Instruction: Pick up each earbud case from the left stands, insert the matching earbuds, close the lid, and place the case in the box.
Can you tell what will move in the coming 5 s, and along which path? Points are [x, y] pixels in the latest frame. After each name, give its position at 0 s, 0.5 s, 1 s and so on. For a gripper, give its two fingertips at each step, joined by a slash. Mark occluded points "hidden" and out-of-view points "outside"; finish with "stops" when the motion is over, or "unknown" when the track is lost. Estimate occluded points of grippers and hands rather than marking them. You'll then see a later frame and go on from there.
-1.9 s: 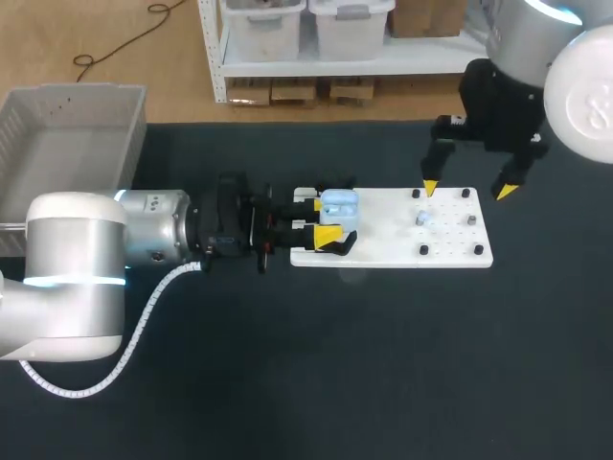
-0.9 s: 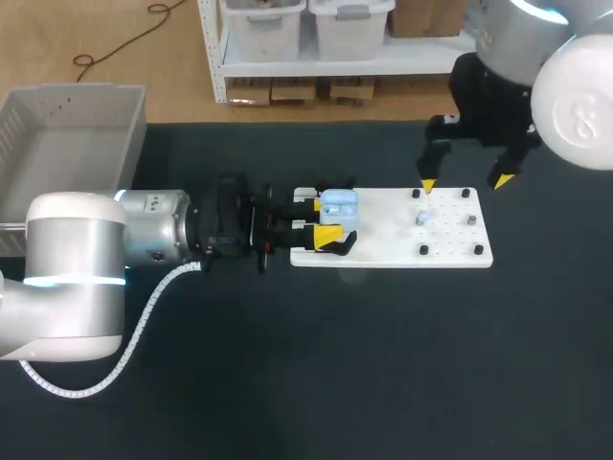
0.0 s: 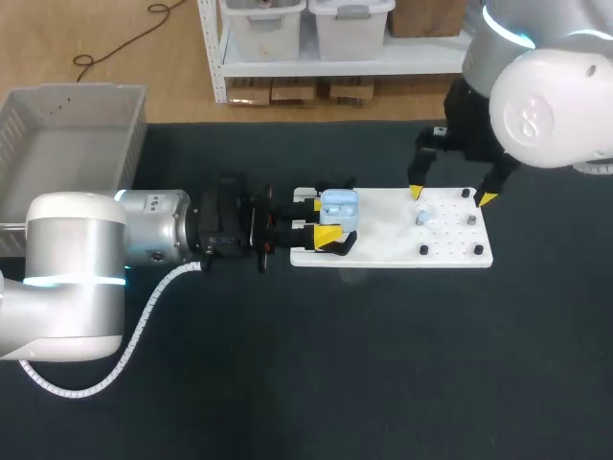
light blue earbud: [422, 218] [422, 218] [422, 218] [422, 218] [422, 218] [422, 218] [422, 218] [423, 218] [423, 217] [429, 210] [431, 191]
robot's right gripper: [419, 198]/[476, 204] [418, 211]/[453, 215] [417, 209]/[444, 212] [418, 215]/[444, 219] [417, 217]/[439, 219] [419, 218]/[436, 220] [418, 218]/[434, 220] [420, 219]/[431, 220] [420, 218]/[430, 219] [426, 211]/[436, 211] [437, 194]/[448, 194]

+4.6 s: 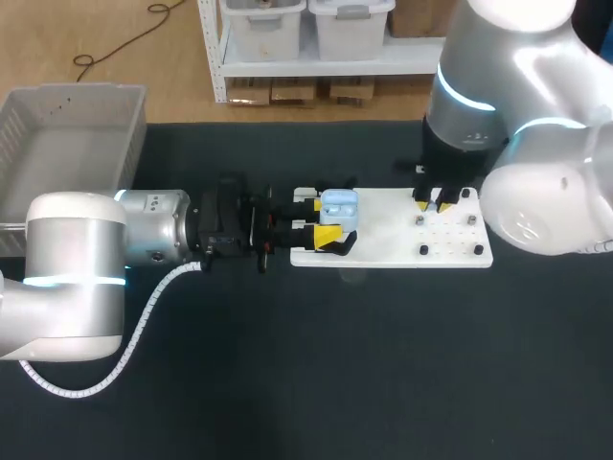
light blue earbud: [431, 208] [431, 186] [432, 165] [392, 175] [351, 185] [335, 191] [335, 191] [333, 194] [335, 198] [335, 202] [336, 203]
robot's right gripper: [428, 208]/[438, 208] [439, 190]/[450, 189] [427, 168]/[438, 165] [383, 176]/[393, 172] [347, 187]/[357, 183] [329, 197]/[340, 192] [330, 195]/[340, 189] [324, 196]/[334, 190] [329, 200]/[339, 194] [328, 204]/[338, 198] [330, 207]/[340, 202]

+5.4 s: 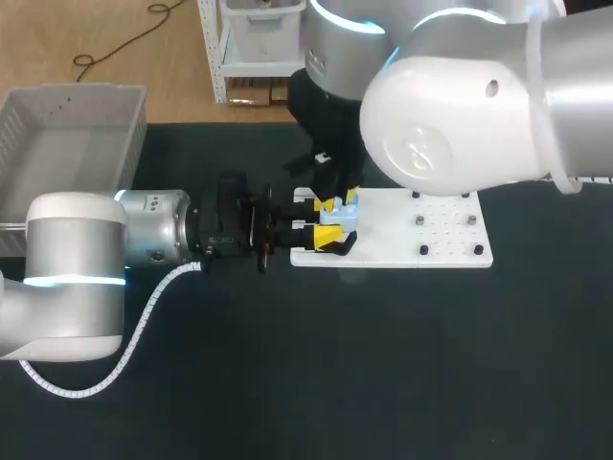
light blue earbud case: [339, 212] [339, 212] [339, 211] [339, 211] [340, 212] [340, 213] [340, 215] [340, 217] [328, 204] [288, 175] [215, 148]
robot's left gripper: [340, 215]/[340, 228] [340, 215]/[341, 228] [340, 215]/[341, 228] [340, 215]/[341, 228] [340, 215]/[340, 228] [340, 215]/[340, 228] [340, 215]/[341, 228] [340, 215]/[340, 228] [328, 203]/[329, 216] [286, 176]/[289, 188] [206, 150]/[214, 160]
robot's right gripper: [330, 206]/[341, 201] [329, 205]/[339, 200] [327, 207]/[339, 201] [307, 204]/[354, 181] [342, 172]/[403, 159] [348, 181]/[408, 172] [340, 195]/[399, 184] [353, 178]/[414, 168] [389, 176]/[451, 162] [413, 181]/[467, 162] [413, 182]/[468, 163]

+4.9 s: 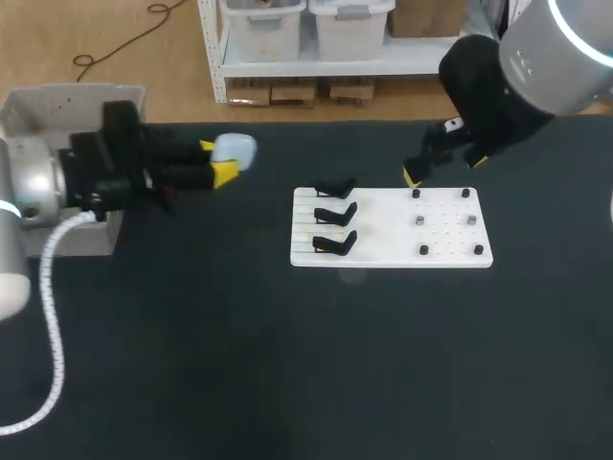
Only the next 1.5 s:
light blue earbud case: [234, 152] [141, 132] [48, 118] [22, 110]
robot's left gripper: [228, 153]/[234, 164] [132, 136]/[142, 145] [37, 123]/[49, 129] [11, 114]/[23, 120]

